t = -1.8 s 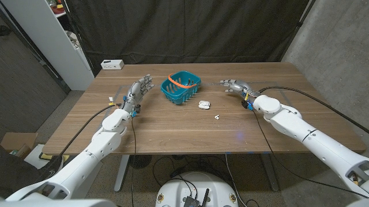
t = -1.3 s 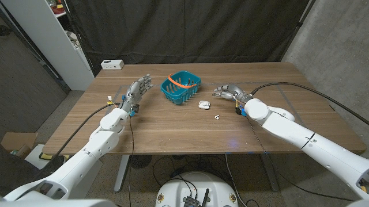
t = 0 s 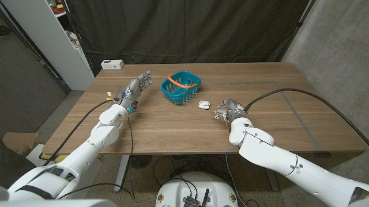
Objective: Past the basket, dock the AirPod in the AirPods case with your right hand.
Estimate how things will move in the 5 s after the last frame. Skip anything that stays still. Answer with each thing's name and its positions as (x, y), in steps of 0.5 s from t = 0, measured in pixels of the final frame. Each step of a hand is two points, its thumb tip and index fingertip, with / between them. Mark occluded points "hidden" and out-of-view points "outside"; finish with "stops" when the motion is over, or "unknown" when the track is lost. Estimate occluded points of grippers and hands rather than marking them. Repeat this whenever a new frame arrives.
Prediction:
white AirPod earbud: (217, 117) (217, 117) hidden hidden hidden (216, 117) (214, 117) (208, 113) (205, 108) (203, 105) (201, 104)
right robot hand: (213, 112)/(219, 107) (214, 116)/(219, 111) (214, 117)/(218, 112) (214, 117)/(217, 113) (215, 118)/(217, 115) (216, 118)/(216, 116) (214, 117)/(214, 115) (208, 114)/(209, 112) (206, 109)/(206, 106) (204, 106)/(204, 103) (202, 104)/(202, 102)

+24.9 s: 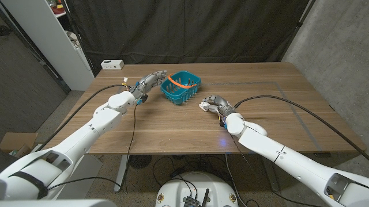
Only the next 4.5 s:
white AirPod earbud: (202, 105) (204, 107) (206, 110) (207, 111) (209, 112) stops
white AirPods case: (205, 106) (207, 108) (208, 110) (209, 111) (212, 112) (214, 113) stops
right robot hand: (205, 107)/(202, 101) (209, 108)/(202, 104) (210, 110)/(202, 106) (211, 112)/(203, 108) (214, 113)/(204, 108) (216, 114)/(206, 108) (215, 114)/(205, 107) (213, 115)/(206, 105) (211, 115)/(206, 103) (210, 116)/(207, 102)

